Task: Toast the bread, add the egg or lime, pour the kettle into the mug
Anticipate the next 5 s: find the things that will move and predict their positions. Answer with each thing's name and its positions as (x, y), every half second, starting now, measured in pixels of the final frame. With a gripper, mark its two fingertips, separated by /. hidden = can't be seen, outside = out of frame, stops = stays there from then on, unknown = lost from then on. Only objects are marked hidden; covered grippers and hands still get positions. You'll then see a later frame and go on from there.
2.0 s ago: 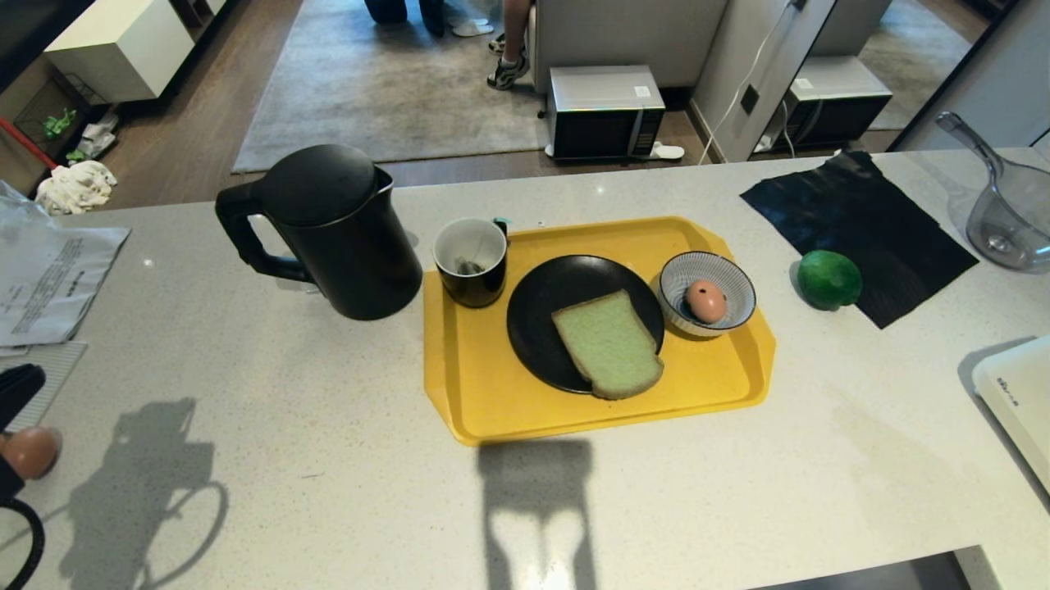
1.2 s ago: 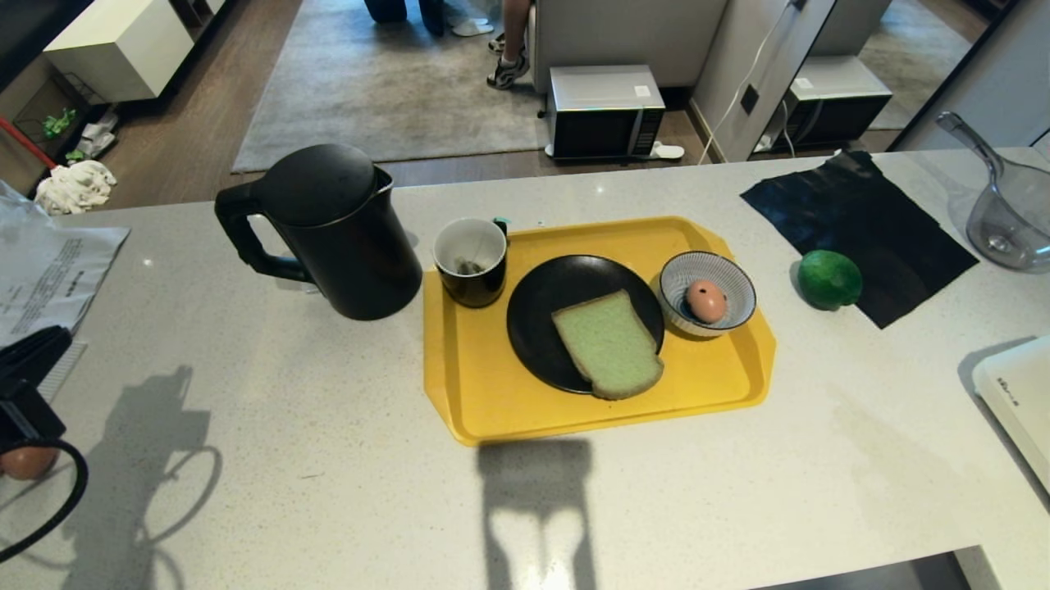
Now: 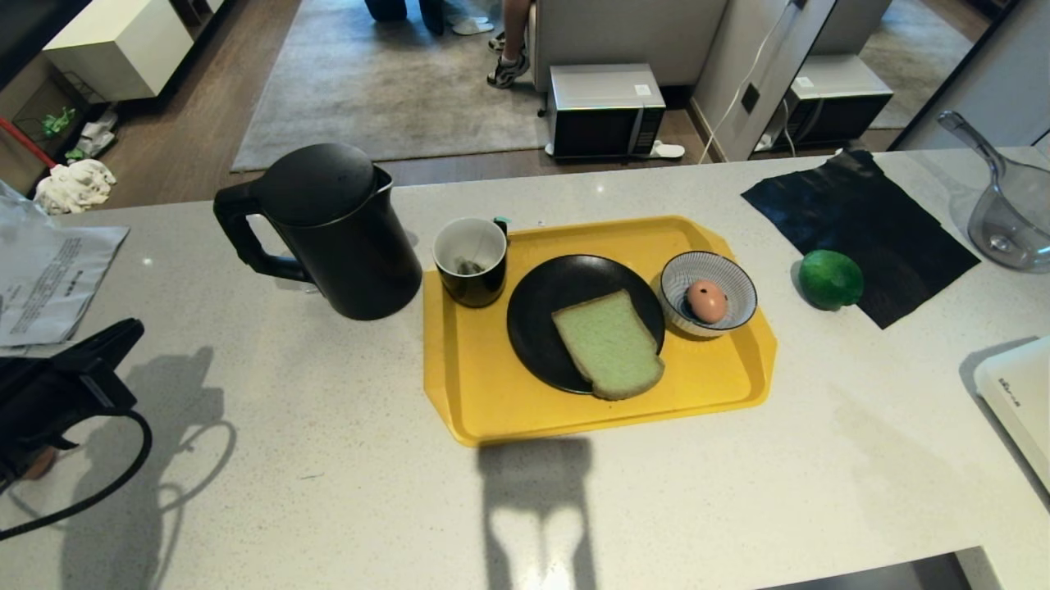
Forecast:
black electric kettle: (333, 231) (333, 231) (331, 229) (316, 215) (313, 211) (313, 211) (313, 211) (313, 211) (313, 211) (317, 209) (329, 204)
patterned bowl: (707, 295) (707, 295) (709, 294) (719, 285) stops
robot's left gripper: (137, 330)/(138, 330) (132, 318)/(134, 318) (124, 309)/(126, 309) (132, 299)/(134, 299) (137, 258)/(138, 259) (158, 255)/(160, 255) (150, 231)/(152, 231) (166, 219)/(167, 219) (176, 194)/(178, 194) (186, 181)/(187, 181) (216, 174)/(217, 174)

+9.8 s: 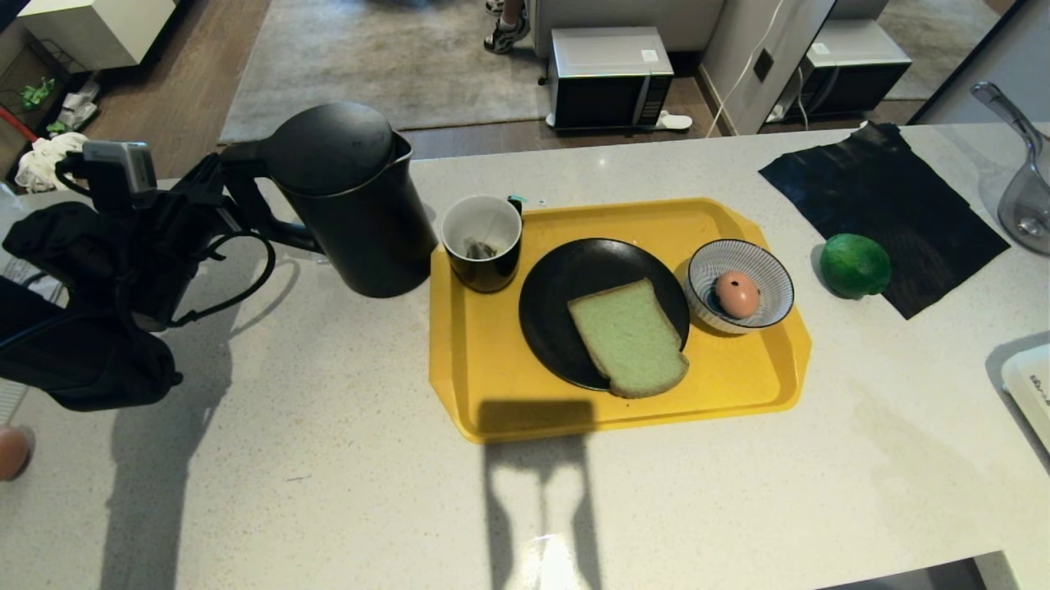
robot's left gripper: (227, 165)/(228, 165) (227, 164)/(228, 164) (235, 176)/(236, 176) (233, 177)/(235, 177) (232, 176)/(234, 177) (231, 184)/(233, 184) (215, 206)/(217, 207) (200, 249)/(222, 253) (198, 242)/(267, 259) (182, 248)/(269, 267) (194, 227)/(282, 246)

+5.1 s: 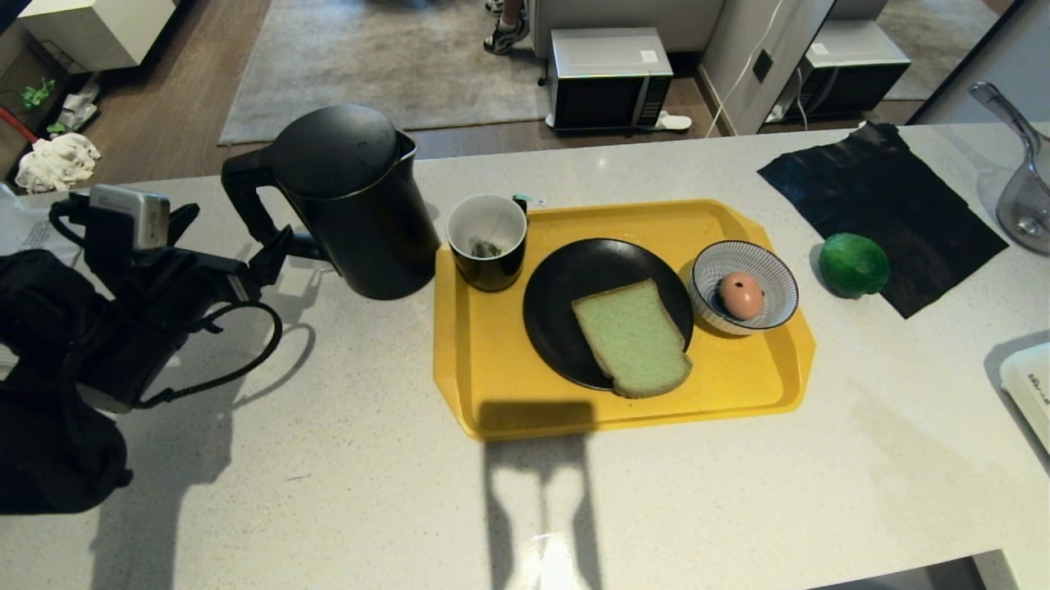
black electric kettle: (348, 202) (348, 202) (349, 200) (354, 197) (353, 197) (351, 197) (350, 197) (324, 156) (295, 108) (266, 25) (256, 2)
robot's left gripper: (197, 215)/(286, 234) (210, 193)/(298, 209) (215, 180)/(304, 196) (222, 175)/(309, 191) (246, 178)/(290, 186) (259, 180)/(279, 183) (256, 165)/(277, 169) (235, 139)/(257, 142) (173, 66)/(199, 69) outside outside

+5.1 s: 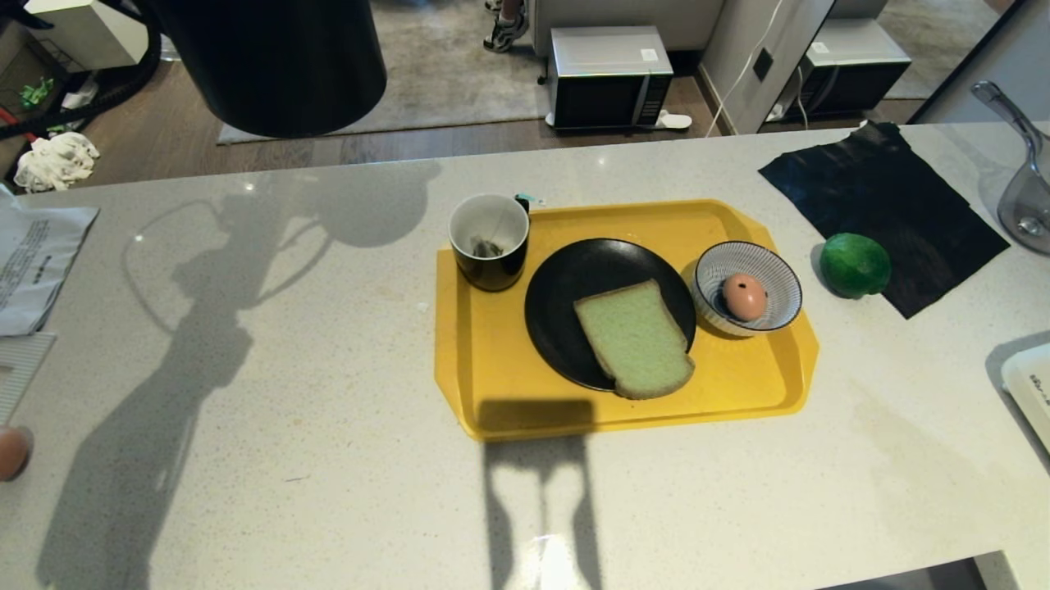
black electric kettle: (254, 0) (249, 0) (251, 0) (255, 1) (263, 10) (276, 28) (282, 48) (275, 67) (263, 79) stops
dark mug with tea bag: (491, 243) (491, 243) (491, 243) (491, 245) (491, 248) (491, 251) (491, 251) (491, 251) (490, 247) (486, 230) (483, 219)
patterned bowl: (748, 288) (748, 288) (748, 288) (745, 291) (741, 294) (738, 297) (738, 297) (738, 297) (743, 293) (762, 282) (776, 276)
brown egg with dark spot: (745, 297) (745, 297) (745, 297) (742, 298) (737, 301) (735, 303) (735, 303) (735, 303) (740, 301) (758, 291) (771, 284)
robot's left gripper: outside outside outside outside outside outside outside outside (126, 11)/(155, 17) outside/(150, 5) outside

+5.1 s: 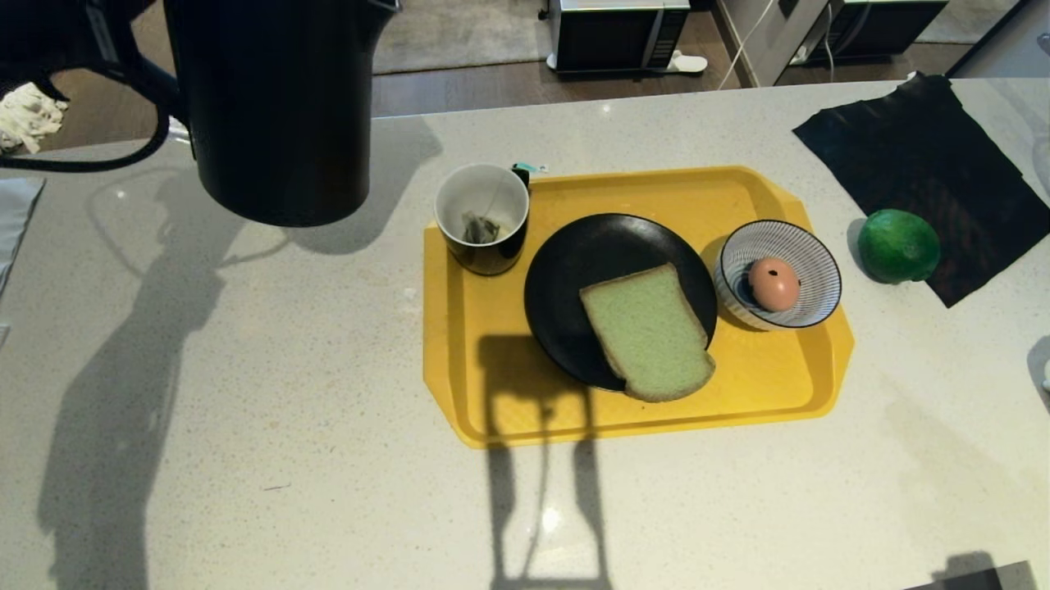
black electric kettle: (264, 72) (280, 92) (289, 99) (307, 101) (321, 104) (325, 106) (320, 109) (317, 116) (322, 118) (318, 113) (312, 107)
robot's left gripper: outside outside outside outside outside outside outside outside/(280, 0) outside outside outside

